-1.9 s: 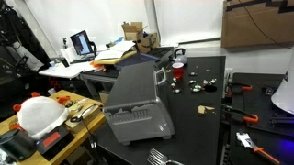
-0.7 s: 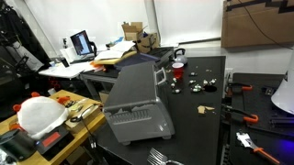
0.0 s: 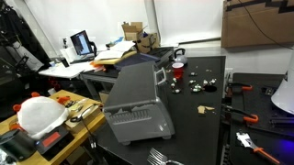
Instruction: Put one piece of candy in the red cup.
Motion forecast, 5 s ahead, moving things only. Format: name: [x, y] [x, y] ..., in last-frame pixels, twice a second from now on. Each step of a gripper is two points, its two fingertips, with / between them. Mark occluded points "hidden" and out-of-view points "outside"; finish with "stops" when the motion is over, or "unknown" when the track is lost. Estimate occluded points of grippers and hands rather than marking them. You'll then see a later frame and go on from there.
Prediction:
gripper: outside [185, 10]/[181, 9] [185, 23]/[179, 23] [185, 38]/[178, 40] [186, 48]/[177, 51] [187, 58]/[177, 62] [188, 65]/[175, 69] [186, 70]/[173, 72] [185, 75]/[171, 76] [182, 77]/[169, 78] [183, 77]/[170, 78]

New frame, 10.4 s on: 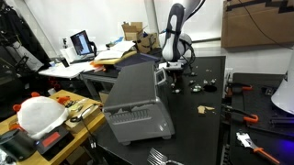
green and white wrapped candy: [175, 80] [174, 78] [171, 73] [171, 68] [172, 62] [175, 59] [176, 58] [177, 59] [177, 62] hidden hidden
gripper: [177, 80]/[174, 80] [176, 79]/[173, 79] [173, 75]/[170, 75] [173, 70]/[170, 71] [173, 64]/[170, 64] [176, 57]/[173, 57] [178, 54]/[174, 55] [178, 55]/[175, 56] [180, 55]/[175, 57] [183, 53]/[171, 57] [182, 51]/[171, 55]

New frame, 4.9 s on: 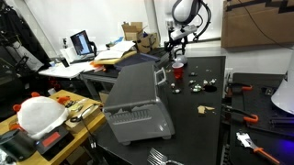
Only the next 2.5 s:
gripper: [182, 51]/[171, 56] [182, 47]/[171, 52] [184, 44]/[173, 49] [187, 39]/[177, 44] [190, 34]/[181, 38] [189, 29]/[181, 33]

